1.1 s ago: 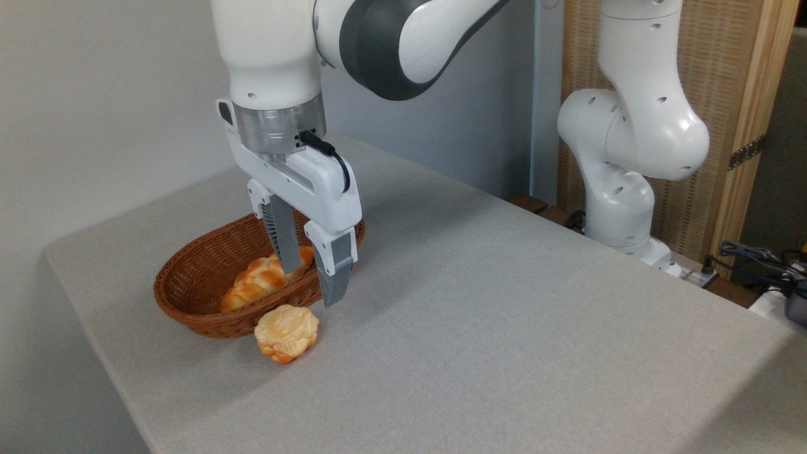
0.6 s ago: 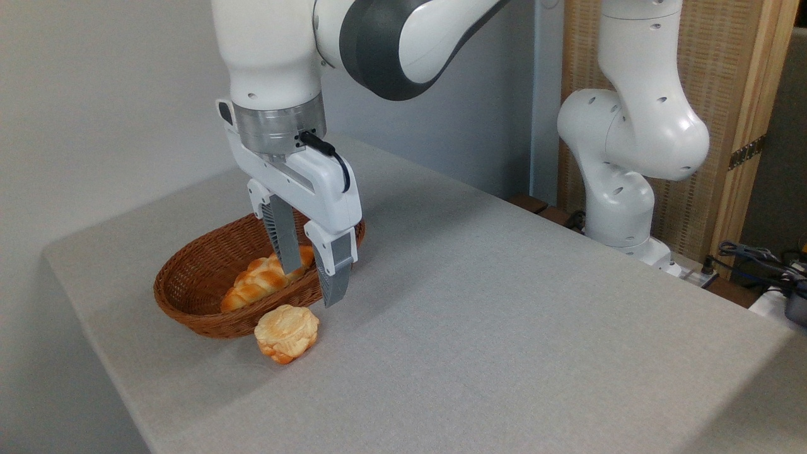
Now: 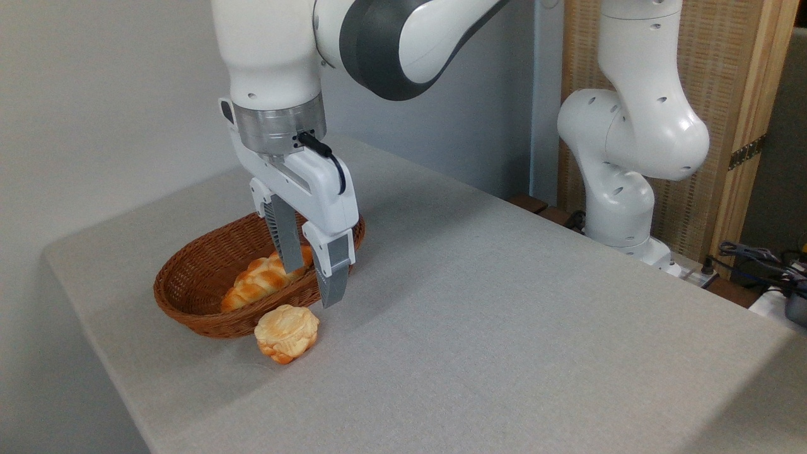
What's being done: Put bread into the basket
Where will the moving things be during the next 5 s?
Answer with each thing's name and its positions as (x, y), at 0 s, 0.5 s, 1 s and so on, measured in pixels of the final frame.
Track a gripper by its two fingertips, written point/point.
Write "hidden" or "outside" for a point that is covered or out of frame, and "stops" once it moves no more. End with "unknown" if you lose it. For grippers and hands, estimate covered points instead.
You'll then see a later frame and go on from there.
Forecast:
round bread roll: (286, 333) (286, 333) (286, 333) (286, 333) (286, 333) (286, 333) (286, 333) (286, 333) (285, 334) (282, 331) (275, 312)
robot gripper: (332, 305)/(294, 271) (321, 311)/(306, 269) (313, 322)/(325, 275) (310, 337)/(336, 289) (301, 349)/(336, 303) (291, 364)/(329, 317) (289, 367)/(326, 321) (288, 362)/(322, 322) (293, 357)/(318, 328) (297, 349)/(313, 329) (293, 329)/(309, 310)

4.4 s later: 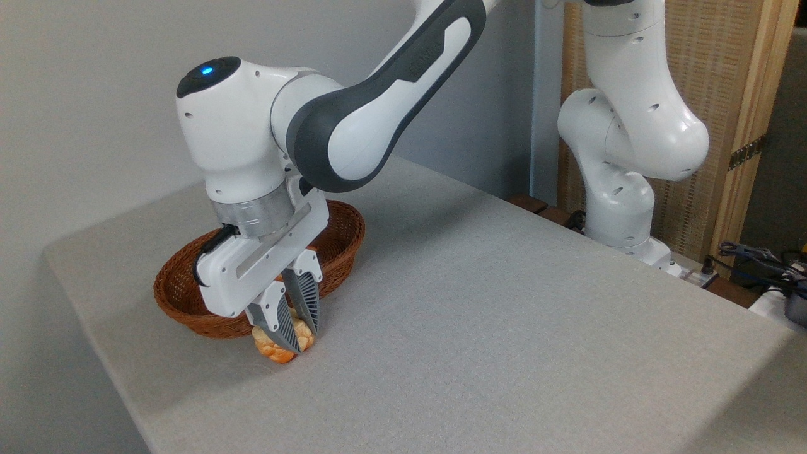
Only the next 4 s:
round bread roll: (284, 334) (276, 316) (269, 297) (256, 273) (255, 270) (257, 275) stops
robot gripper: (298, 353)/(314, 333) (294, 333)/(310, 314) (290, 313)/(306, 295) (279, 285)/(292, 267) (271, 276)/(287, 251) (279, 287)/(289, 253) (295, 304)/(291, 261) (313, 308)/(279, 276) (318, 310)/(279, 279)

